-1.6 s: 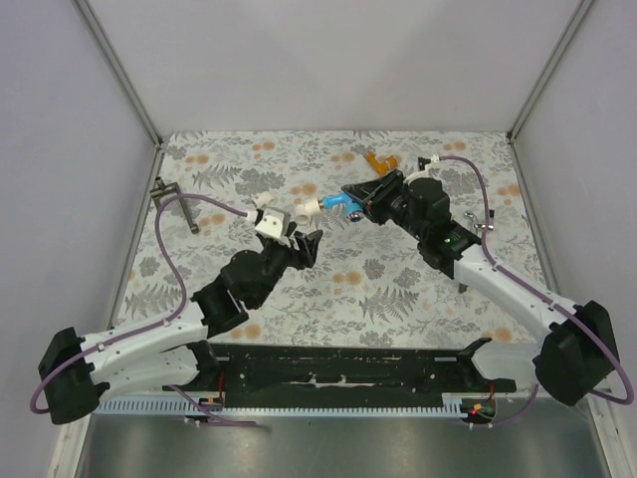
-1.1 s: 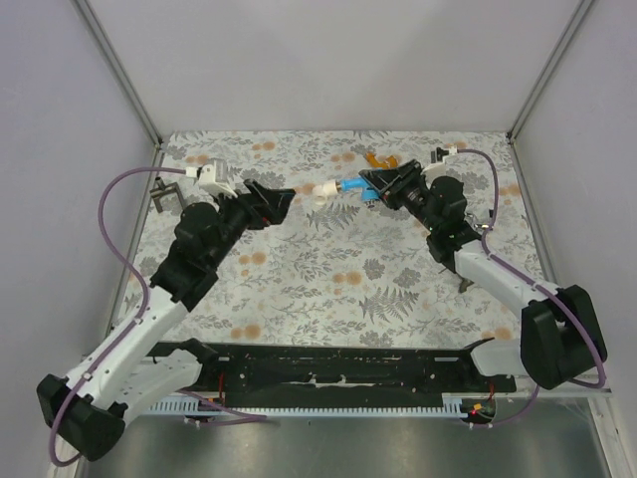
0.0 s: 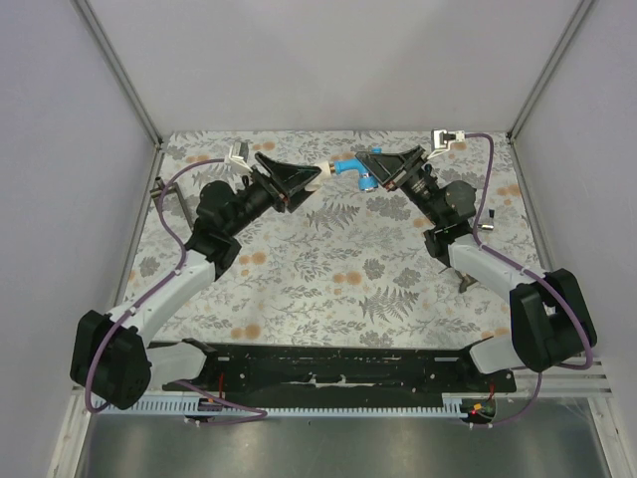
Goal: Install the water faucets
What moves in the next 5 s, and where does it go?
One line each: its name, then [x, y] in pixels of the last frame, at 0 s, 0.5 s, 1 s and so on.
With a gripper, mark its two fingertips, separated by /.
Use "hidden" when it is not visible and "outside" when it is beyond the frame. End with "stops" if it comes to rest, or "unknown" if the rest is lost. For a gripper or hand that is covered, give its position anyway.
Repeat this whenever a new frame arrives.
blue plastic faucet: [359, 169] [362, 166] [364, 170] [363, 186] [360, 189] [360, 168] [359, 163] [355, 168] [351, 172] [350, 178] [335, 205]
white elbow pipe fitting: [317, 173] [321, 168] [322, 172] [321, 190] [318, 195] [318, 176] [317, 170] [313, 177] [309, 183] [307, 188] [297, 209]
robot's left gripper: [317, 183]/[319, 169] [327, 178]/[327, 173] [331, 173]/[333, 173] [321, 184]/[329, 197] [303, 187]/[322, 216] [287, 192]/[310, 190] [316, 201]/[322, 177] [319, 185]/[317, 162] [316, 181]/[313, 163] [313, 175]/[311, 167] [294, 194]/[300, 191]
robot's right gripper: [358, 153]/[359, 154] [359, 151]/[360, 152] [366, 151]/[365, 153] [358, 168]/[357, 173] [357, 176]/[357, 181] [357, 153]/[358, 155] [357, 146]/[358, 144] [353, 149]/[353, 146] [347, 159]/[348, 156] [347, 160]/[348, 160] [343, 184]/[348, 194]

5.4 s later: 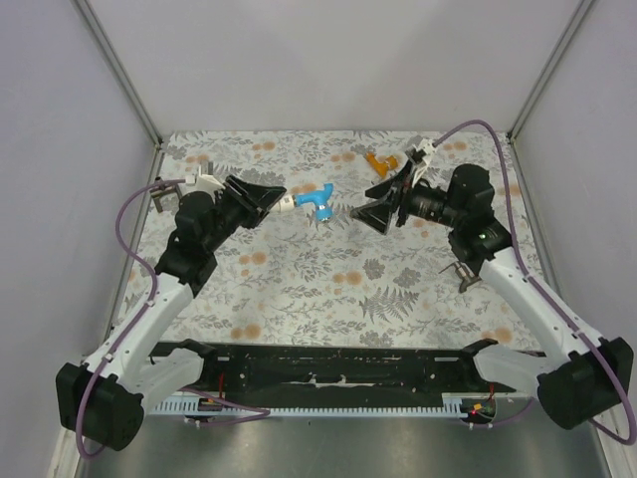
blue plastic faucet: [316, 201] [322, 199] [322, 193] [314, 194] [318, 201] [324, 205] [329, 207] [326, 212] [320, 212] [315, 205] [310, 196]
white elbow pipe fitting: [281, 204] [284, 200] [283, 197] [277, 200] [283, 207] [289, 210] [292, 206] [289, 206] [283, 206] [278, 200] [272, 193]
robot's left gripper: [279, 196]/[284, 189] [283, 192]/[287, 185] [285, 185]/[288, 178] [276, 188]/[282, 184] [280, 194]/[287, 193] [290, 201]/[295, 196] [294, 195]/[299, 191] [294, 188]/[299, 187] [280, 186]/[286, 190] [268, 183]/[275, 182] [267, 179]/[272, 174]
robot's right gripper: [352, 211]/[365, 193] [340, 242]/[349, 212] [322, 233]/[329, 207] [321, 227]/[326, 202] [319, 216]/[328, 190] [331, 228]/[338, 192] [322, 230]/[326, 195] [319, 225]/[320, 210] [307, 224]/[308, 219] [328, 214]/[341, 186] [335, 230]/[353, 199]

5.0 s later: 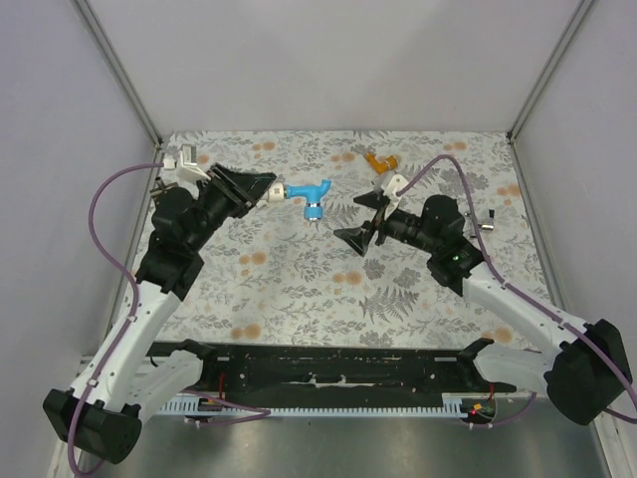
blue plastic faucet: [310, 196] [315, 194] [317, 197] [321, 203] [323, 201] [325, 200] [326, 208] [326, 222] [323, 220] [315, 208] [309, 203]
white elbow pipe fitting: [272, 193] [275, 191] [279, 196] [285, 205] [289, 207] [291, 205] [292, 209] [292, 216] [288, 209] [277, 200] [270, 198]
robot's left gripper: [267, 179]/[272, 174] [275, 180]/[279, 174] [272, 180]/[279, 176] [284, 190]/[292, 191] [284, 192]/[291, 191] [288, 194]/[294, 190] [292, 196]/[298, 192] [294, 193]/[300, 194] [281, 185]/[292, 191] [279, 190]/[286, 186] [276, 185]/[280, 181]
robot's right gripper: [335, 230]/[353, 200] [320, 215]/[341, 186] [314, 208]/[333, 183] [317, 188]/[341, 169] [344, 206]/[367, 173] [326, 227]/[336, 188] [317, 229]/[325, 192] [316, 236]/[316, 221] [314, 234]/[316, 223] [309, 217]/[313, 206] [302, 207]/[306, 201]

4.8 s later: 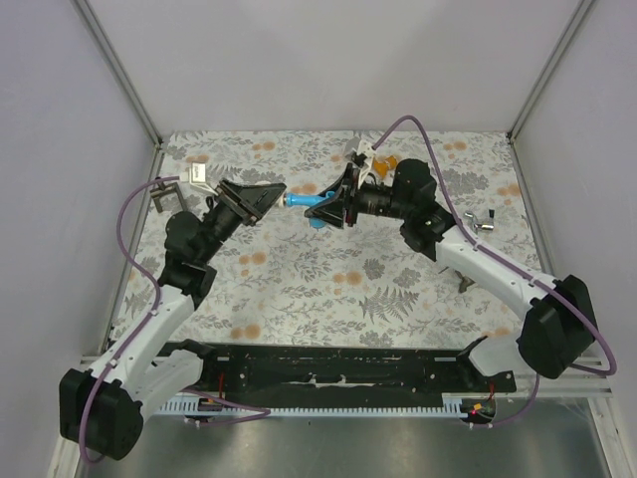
robot's left gripper: [280, 188]/[284, 184] [267, 187]/[274, 181] [266, 194]/[275, 185] [268, 190]/[278, 181] [273, 189]/[282, 179] [273, 186]/[282, 176] [274, 182]/[284, 176] [271, 183]/[280, 179] [277, 192]/[285, 183] stops
robot's right gripper: [306, 211]/[309, 202] [298, 206]/[302, 204] [324, 212]/[341, 176] [326, 218]/[338, 183] [313, 213]/[325, 181] [306, 219]/[317, 186] [300, 220]/[309, 197] [309, 208]/[323, 191] [322, 226]/[339, 187] [314, 226]/[324, 187] [305, 207]/[311, 188]

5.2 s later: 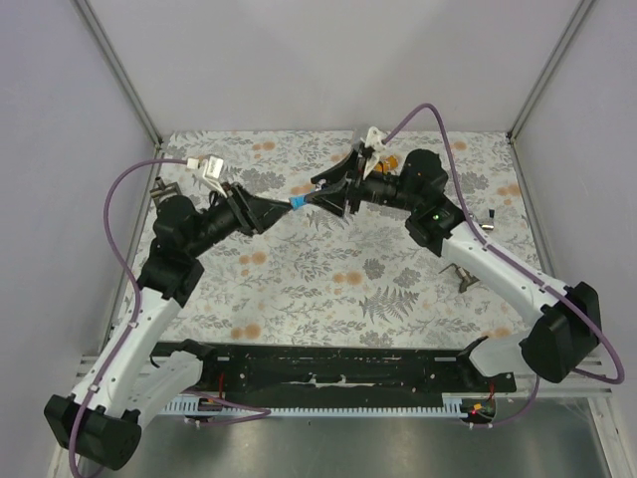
blue plastic faucet: [316, 196] [317, 200] [324, 202] [333, 190] [335, 187] [336, 184] [337, 180] [335, 183] [333, 187] [331, 194] [332, 194]
white elbow pipe fitting: [278, 207] [282, 209] [285, 201] [289, 191] [291, 191] [294, 191] [296, 190] [294, 193] [294, 199] [297, 209] [301, 212]
robot's left gripper: [281, 202]/[290, 203] [285, 210]/[291, 215] [290, 204]/[294, 205] [298, 194]/[298, 195] [299, 192]/[300, 198] [291, 191]/[299, 197] [285, 198]/[290, 198] [292, 191]/[296, 193] [297, 194]/[301, 197] [302, 206]/[311, 220] [290, 203]/[315, 231]
robot's right gripper: [307, 195]/[312, 179] [299, 186]/[312, 176] [333, 185]/[354, 166] [332, 190]/[346, 173] [322, 180]/[324, 178] [326, 181]/[332, 179] [327, 174]/[334, 173] [324, 177]/[330, 177] [321, 180]/[326, 181] [315, 193]/[319, 199] [314, 189]/[319, 191]

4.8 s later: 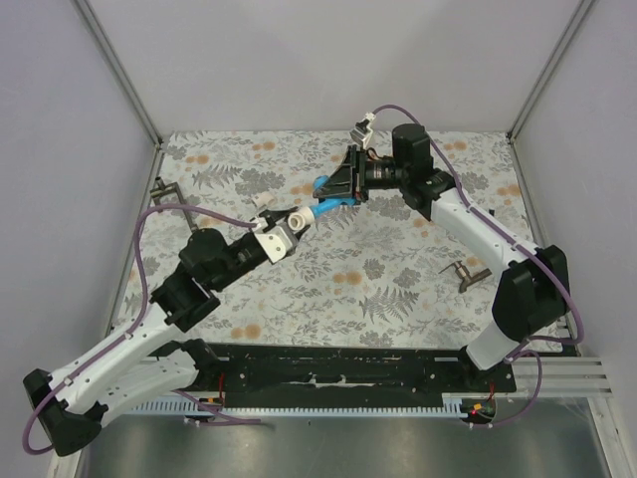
blue plastic faucet: [330, 199] [335, 185] [338, 171] [337, 163] [329, 171] [321, 185] [320, 187] [313, 188] [301, 189] [313, 186] [319, 186]
white elbow pipe fitting: [301, 218] [302, 203] [301, 185] [297, 174] [289, 179] [283, 187] [284, 186] [277, 187] [265, 191] [275, 186] [281, 183]
robot's left gripper: [299, 208]/[310, 225] [278, 203]/[307, 212] [287, 197]/[294, 179] [304, 181]/[302, 163] [307, 174]/[305, 169] [291, 186]/[298, 191] [287, 180]/[294, 184] [284, 181]/[288, 182] [265, 189]/[266, 183] [281, 183]/[280, 175] [287, 181]/[286, 173]
robot's right gripper: [315, 195]/[319, 200] [321, 182]/[328, 179] [328, 164]/[335, 156] [327, 155]/[332, 146] [321, 157]/[327, 151] [311, 180]/[316, 185] [311, 179]/[314, 184] [311, 180]/[315, 186] [333, 183]/[348, 167] [323, 203]/[336, 169] [312, 204]/[324, 173]

